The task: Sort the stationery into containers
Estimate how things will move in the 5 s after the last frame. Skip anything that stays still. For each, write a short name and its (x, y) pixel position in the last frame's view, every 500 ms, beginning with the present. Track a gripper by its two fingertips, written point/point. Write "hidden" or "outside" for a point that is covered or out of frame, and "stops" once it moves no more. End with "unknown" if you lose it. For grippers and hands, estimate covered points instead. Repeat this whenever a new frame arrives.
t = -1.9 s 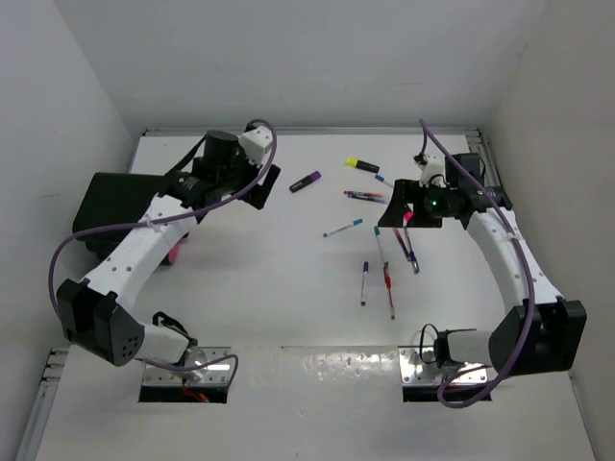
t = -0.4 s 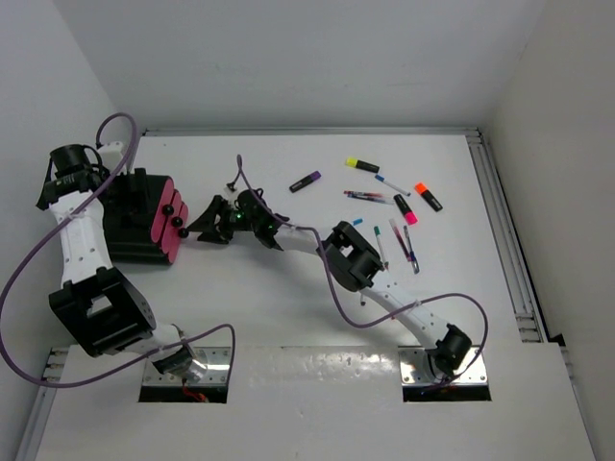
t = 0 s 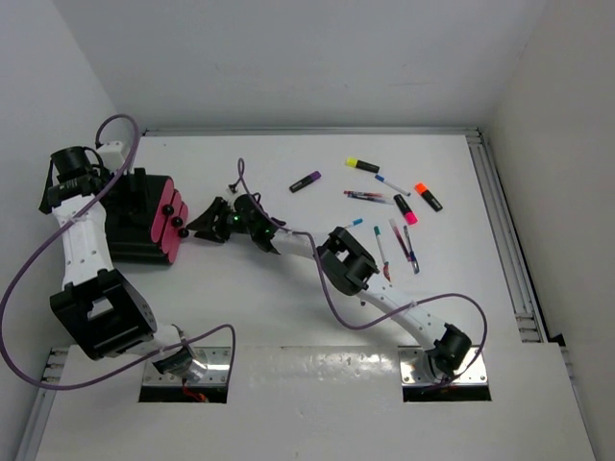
pink drawer with black knob: (153, 234) (153, 234) (153, 234) (156, 234) (174, 234) (189, 234) (197, 234) stops
left gripper: (140, 211)/(141, 173) (140, 210)/(141, 172) (140, 209)/(140, 171) (141, 208)/(139, 170) (142, 208)/(138, 168) (142, 207)/(137, 168) (142, 207)/(137, 168) (142, 207)/(137, 168) (174, 205)/(169, 169) (191, 205)/(185, 170) (192, 207)/(187, 172)
right gripper: (186, 227)/(195, 236) (182, 228)/(188, 236) (179, 230)/(182, 236) (181, 230)/(184, 236) (200, 230)/(203, 236) (215, 230)/(218, 237) (220, 225)/(227, 238) (237, 226)/(256, 235) (339, 193)/(363, 196) (404, 200)/(426, 198) (404, 208)/(423, 207)

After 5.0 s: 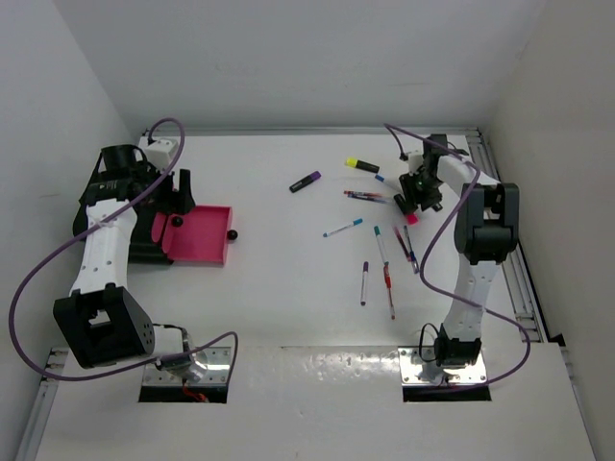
pink highlighter: (406, 209) (410, 204) (378, 189) (267, 208) (215, 209) (211, 225) (209, 233) stops
left gripper: (192, 207)/(187, 172) (193, 207)/(188, 173) (195, 207)/(187, 172) (160, 192)/(144, 161) (150, 188)/(130, 159) (142, 192)/(124, 164) (140, 195)/(125, 166) (140, 196)/(126, 168) (143, 195)/(128, 167) (172, 189)/(149, 156) (198, 192)/(181, 155)
right gripper: (404, 208)/(423, 207) (406, 207)/(417, 201) (374, 192)/(385, 186) (262, 209)/(273, 210) (211, 208)/(222, 212) (205, 223)/(213, 229) (203, 231)/(210, 241) (200, 235)/(207, 249) (205, 227)/(225, 234) (356, 163)/(370, 168) (408, 183)/(427, 176)

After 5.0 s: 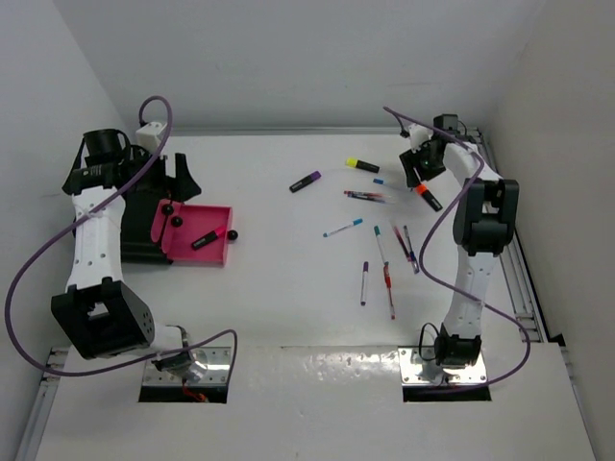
orange highlighter: (429, 197) (428, 197) (421, 191) (371, 186) (307, 184) (297, 195) (283, 204) (269, 210) (219, 219) (203, 218) (203, 211)
left gripper: (200, 192)/(184, 155) (206, 191)/(191, 155) (214, 189)/(198, 154) (252, 195)/(232, 159) (297, 200)/(271, 164) (291, 183)/(253, 150) (286, 185)/(254, 156) (275, 196)/(257, 179) (222, 221)/(227, 210) (204, 218)/(210, 209) (202, 213)/(210, 206)
right gripper: (410, 186)/(430, 179) (423, 198)/(440, 188) (416, 191)/(429, 185) (366, 184)/(377, 185) (302, 181)/(311, 187) (291, 192)/(301, 198) (280, 200)/(294, 207) (278, 206)/(301, 214) (320, 198)/(341, 207) (328, 204)/(349, 211) (330, 205)/(351, 213)

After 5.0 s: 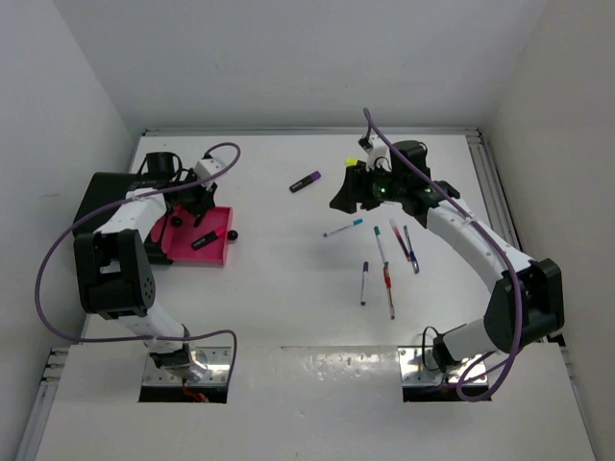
pink highlighter: (209, 238) (209, 238) (207, 241) (206, 246) (205, 250) (205, 251) (205, 251) (205, 251) (205, 251) hidden (205, 251)
orange highlighter: (203, 211) (211, 210) (221, 217) (222, 224) (209, 222) (201, 229) (202, 232) (205, 234) (208, 237) hidden (208, 237)
purple highlighter: (305, 181) (305, 181) (305, 181) (305, 181) (305, 181) (305, 181) (305, 181) (305, 181) (305, 182) (307, 182) (300, 197)
left gripper: (202, 213)/(209, 206) (208, 213)/(219, 206) (216, 218)/(228, 211) (218, 225)/(231, 218) (207, 222)/(218, 215) (206, 229)/(203, 221) (227, 219)/(226, 206) (258, 205)/(261, 184) (288, 190)/(295, 161) (302, 189)/(311, 164) (301, 202)/(311, 179)
right gripper: (330, 205)/(351, 213) (329, 205)/(350, 213) (329, 206)/(350, 213) (329, 206)/(350, 213) (328, 206)/(350, 214) (325, 209)/(347, 216) (332, 209)/(354, 215) (342, 208)/(363, 214) (353, 206)/(373, 212) (357, 206)/(377, 212) (359, 205)/(380, 211)

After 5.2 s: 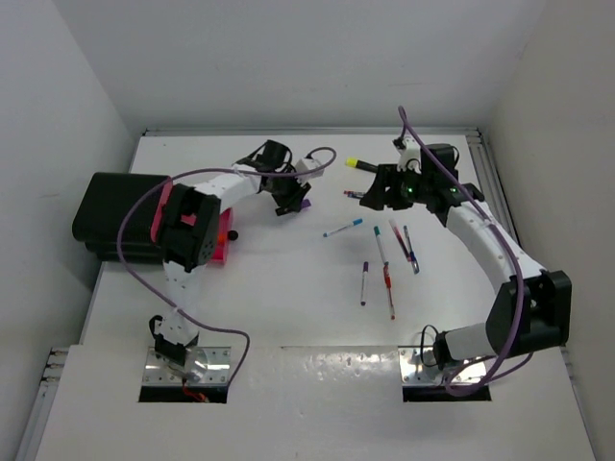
purple highlighter: (293, 207) (242, 206) (213, 228) (203, 224) (206, 221) stops
left gripper: (295, 211)/(307, 188) (241, 212)/(240, 199) (211, 233)/(213, 221) (200, 229)/(203, 218) (201, 222)/(207, 210) (216, 204)/(217, 190) (233, 189)/(226, 173) (243, 192)/(235, 174) (251, 194)/(243, 173) (252, 194)/(245, 173) (250, 191)/(236, 171)
right gripper: (359, 204)/(381, 210) (359, 205)/(380, 214) (355, 208)/(376, 216) (354, 210)/(375, 216) (354, 204)/(374, 210) (357, 182)/(372, 190) (359, 168)/(369, 177) (357, 168)/(366, 177) (356, 167)/(365, 174) (359, 171)/(369, 171) (353, 175)/(363, 171)

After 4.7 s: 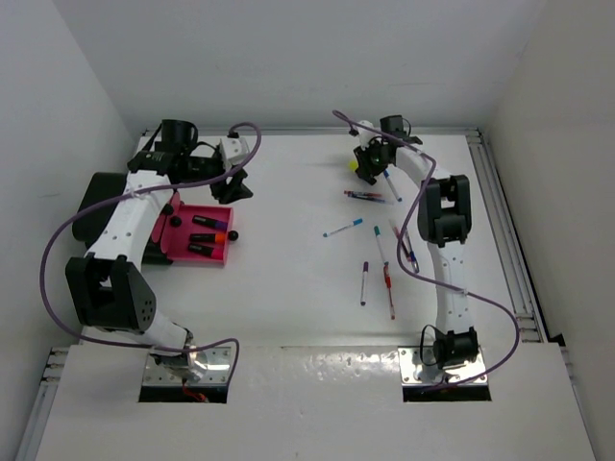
yellow highlighter: (363, 173) (351, 173) (312, 179) (282, 188) (272, 192) (265, 193) (229, 184) (209, 210) (204, 226) (207, 234) (207, 234)
left gripper: (253, 195)/(245, 174) (248, 188)/(229, 169) (257, 176)/(220, 152) (267, 173)/(220, 146) (270, 177)/(227, 152) (265, 183)/(250, 174) (226, 189)/(236, 178) (210, 214)/(213, 202) (204, 207)/(214, 192) (204, 181)/(229, 162) (139, 182)/(138, 147)
right gripper: (360, 175)/(370, 172) (348, 175)/(358, 171) (309, 183)/(319, 178) (278, 192)/(289, 186) (266, 195)/(278, 192) (269, 196)/(283, 202) (336, 185)/(353, 195) (353, 191)/(370, 201) (353, 196)/(369, 203) (344, 199)/(359, 203) (272, 203)/(283, 204)

